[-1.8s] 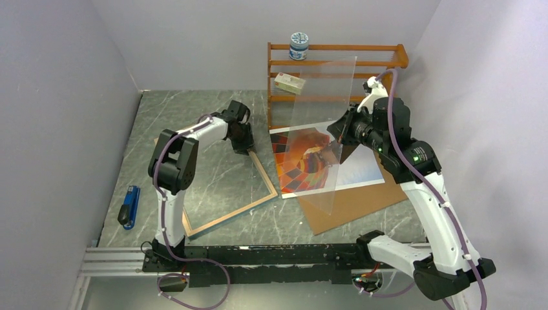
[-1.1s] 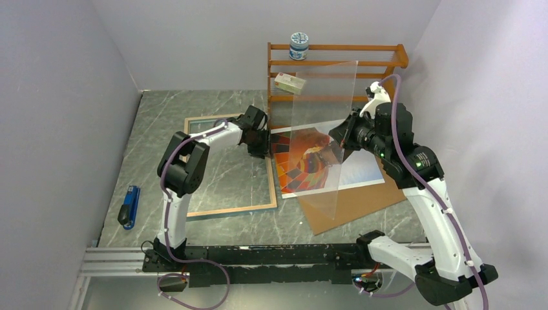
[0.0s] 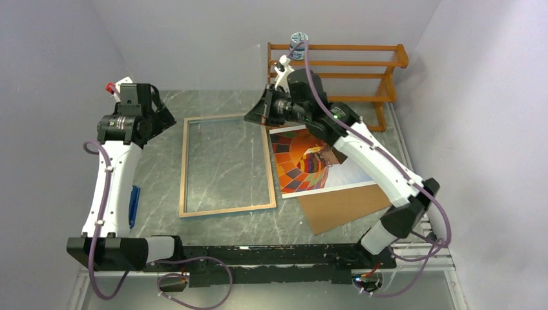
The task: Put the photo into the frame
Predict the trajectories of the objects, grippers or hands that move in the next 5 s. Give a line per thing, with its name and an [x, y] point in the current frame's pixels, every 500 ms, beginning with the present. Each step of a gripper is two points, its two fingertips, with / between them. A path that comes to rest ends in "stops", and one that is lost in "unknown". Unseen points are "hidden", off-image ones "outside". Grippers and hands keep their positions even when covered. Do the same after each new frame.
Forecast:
clear plastic pane: [227, 125] [208, 139] [219, 142] [215, 141] [210, 140] [215, 152] [223, 161] stops
robot's left gripper: [142, 137]/[166, 122] [132, 151]/[156, 134] [157, 161]/[176, 145] [159, 159]/[177, 143] [140, 148]/[161, 129] [156, 159]/[174, 143] [167, 160]/[184, 146] [173, 166]/[185, 155] stops
robot's right gripper: [246, 117]/[246, 117] [225, 128]/[225, 128] [241, 131]/[241, 131] [241, 132]/[241, 132] [221, 124]/[221, 124] [232, 144]/[232, 144] [246, 153]/[246, 153] [247, 152]/[247, 152] [248, 151]/[248, 151] [247, 148]/[247, 148] [244, 144]/[244, 144]

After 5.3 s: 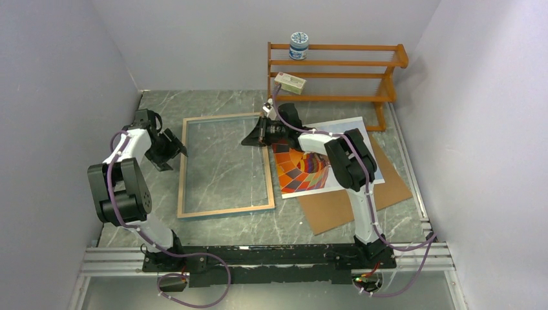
robot's left gripper: [172, 168]/[186, 156] [168, 168]/[184, 153] [166, 168]/[182, 152] [165, 172]/[180, 155] [167, 176]/[183, 159] [168, 176]/[183, 159] [170, 178]/[185, 162] [170, 179]/[185, 162] [168, 178]/[184, 161] [167, 178]/[183, 161] [162, 179]/[179, 161]
robot's right gripper: [242, 143]/[242, 143] [242, 145]/[242, 145] [241, 146]/[242, 147] [240, 145]/[244, 148] [241, 145]/[242, 146] [241, 147]/[241, 147] [241, 148]/[241, 148] [238, 149]/[242, 150] [235, 149]/[248, 154] [237, 151]/[254, 156] [243, 148]/[263, 152]

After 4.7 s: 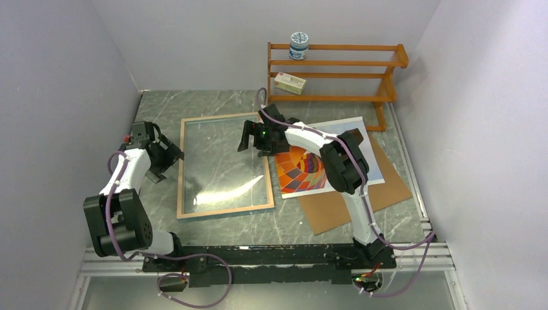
robot's left gripper: [165, 177]/[181, 159] [161, 179]/[178, 161] [160, 179]/[177, 161] [165, 176]/[181, 159] [178, 177]/[191, 161] [172, 178]/[186, 160] [174, 169]/[189, 153] [194, 164]/[209, 150] [259, 155]/[276, 151] [294, 172]/[312, 173] [288, 170]/[307, 173]
robot's right gripper: [239, 150]/[258, 155] [246, 147]/[266, 151] [256, 140]/[277, 145] [262, 145]/[282, 148] [274, 157]/[291, 159] [313, 151]/[328, 160] [358, 160]/[370, 177] [369, 174]/[378, 193] [364, 164]/[370, 182] [362, 161]/[369, 177] [369, 149]/[378, 165]

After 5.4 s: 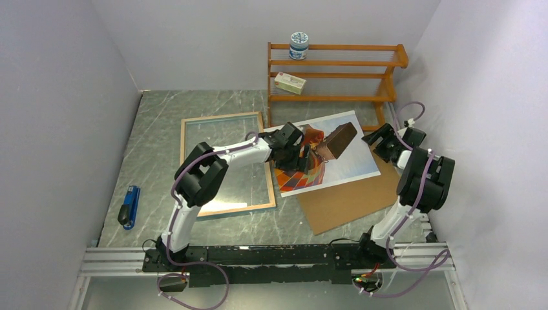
hot-air balloon photo: [320, 152] [320, 152] [319, 151] [319, 150] [320, 151] [322, 152] [323, 153] [329, 150] [340, 142] [355, 140] [353, 117]
robot's left gripper: [288, 171]/[307, 173] [289, 170]/[307, 173] [289, 170]/[307, 173] [289, 170]/[306, 173] [285, 168]/[303, 172] [278, 164]/[296, 168] [273, 161]/[291, 165] [271, 161]/[289, 165] [269, 144]/[290, 147] [257, 141]/[280, 144] [238, 130]/[263, 130]
robot's right gripper: [363, 138]/[374, 149] [359, 133]/[368, 143] [352, 138]/[357, 143] [347, 138]/[350, 146] [357, 137]/[359, 143] [356, 140]/[358, 145] [359, 142]/[361, 145] [366, 139]/[366, 139] [382, 130]/[382, 130] [393, 129]/[393, 130] [373, 89]/[373, 89]

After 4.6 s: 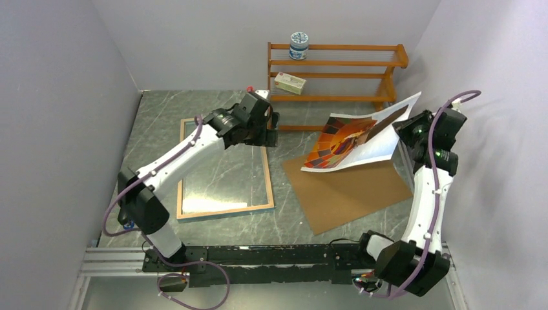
hot-air balloon photo: [359, 140] [351, 109] [288, 117] [250, 132] [244, 110] [252, 100] [223, 155] [223, 161] stops
robot's left gripper: [252, 140]/[275, 142] [228, 129]/[253, 128] [193, 133]/[219, 128] [150, 137]/[180, 128] [150, 129]/[177, 115] [152, 126]/[164, 105] [156, 139]/[162, 116] [156, 164]/[165, 141] [182, 178]/[182, 153] [184, 177]/[183, 154] [186, 166]/[185, 158]
robot's right gripper: [395, 124]/[395, 124] [358, 86]/[358, 86] [294, 102]/[294, 102] [268, 110]/[268, 110] [258, 88]/[259, 88] [254, 86]/[254, 86] [224, 148]/[224, 148] [228, 160]/[228, 160] [227, 165]/[227, 165] [228, 169]/[228, 169] [230, 170]/[230, 170]

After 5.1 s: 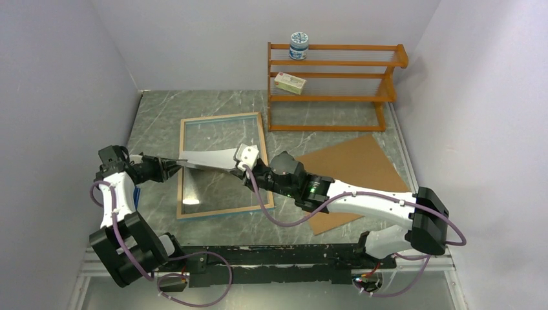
hot-air balloon photo: [224, 164] [214, 159] [216, 156] [218, 152] [222, 156] [224, 160] [225, 161] stops
robot's left gripper: [186, 162]/[186, 160] [176, 143]/[176, 143] [179, 121]/[179, 121] [189, 115]/[189, 115] [194, 147]/[194, 147] [193, 147]/[193, 147] [197, 151]/[197, 151] [193, 158]/[199, 149] [184, 168]/[195, 152] [183, 162]/[198, 147] [234, 154]/[252, 150]
robot's right gripper: [230, 171]/[230, 171] [232, 194]/[240, 166] [234, 169]/[250, 146] [269, 141]/[288, 137] [268, 145]/[286, 141] [268, 147]/[286, 142] [268, 148]/[285, 144] [267, 149]/[284, 144] [268, 150]/[286, 146] [281, 146]/[301, 146] [320, 160]/[337, 171]

